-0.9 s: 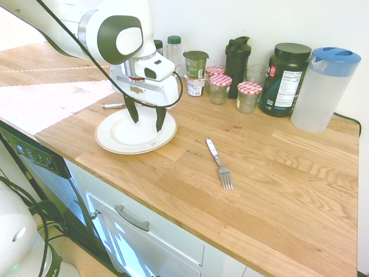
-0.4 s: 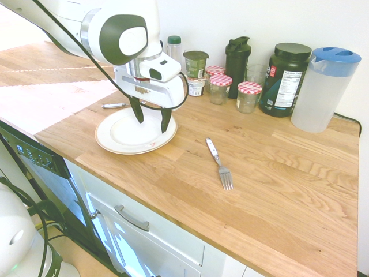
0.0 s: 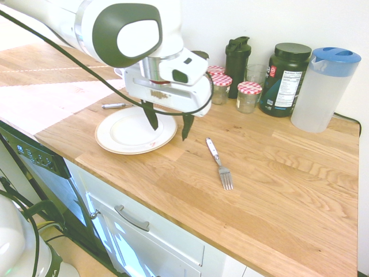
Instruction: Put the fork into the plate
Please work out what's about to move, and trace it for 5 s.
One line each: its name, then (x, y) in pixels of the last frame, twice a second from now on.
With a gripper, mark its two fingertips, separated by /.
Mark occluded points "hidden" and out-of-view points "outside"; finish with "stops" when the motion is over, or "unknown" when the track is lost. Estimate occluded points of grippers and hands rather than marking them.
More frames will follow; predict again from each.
fork with white handle: (220, 165) (220, 165) (220, 165) (220, 165) (220, 165) (214, 165) (211, 164) (196, 152) (172, 134) (147, 115) (141, 113)
robot gripper: (156, 130)/(183, 141) (192, 133)/(223, 142) (199, 146)/(231, 154) (200, 148)/(224, 154) (205, 153)/(219, 156) (210, 155)/(216, 156) (209, 154)/(215, 155) (194, 143)/(201, 144) (171, 125)/(177, 126) (147, 107)/(154, 109) (141, 107)/(148, 108)

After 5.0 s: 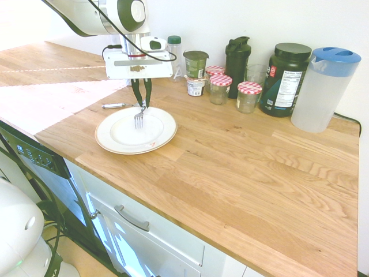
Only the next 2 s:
fork with white handle: (141, 113) (140, 117) (143, 122) (145, 125) (145, 125)
robot gripper: (141, 107)/(148, 108) (140, 112)/(146, 113) (143, 115)/(148, 115) (145, 117)/(150, 117) (145, 118)/(152, 118)

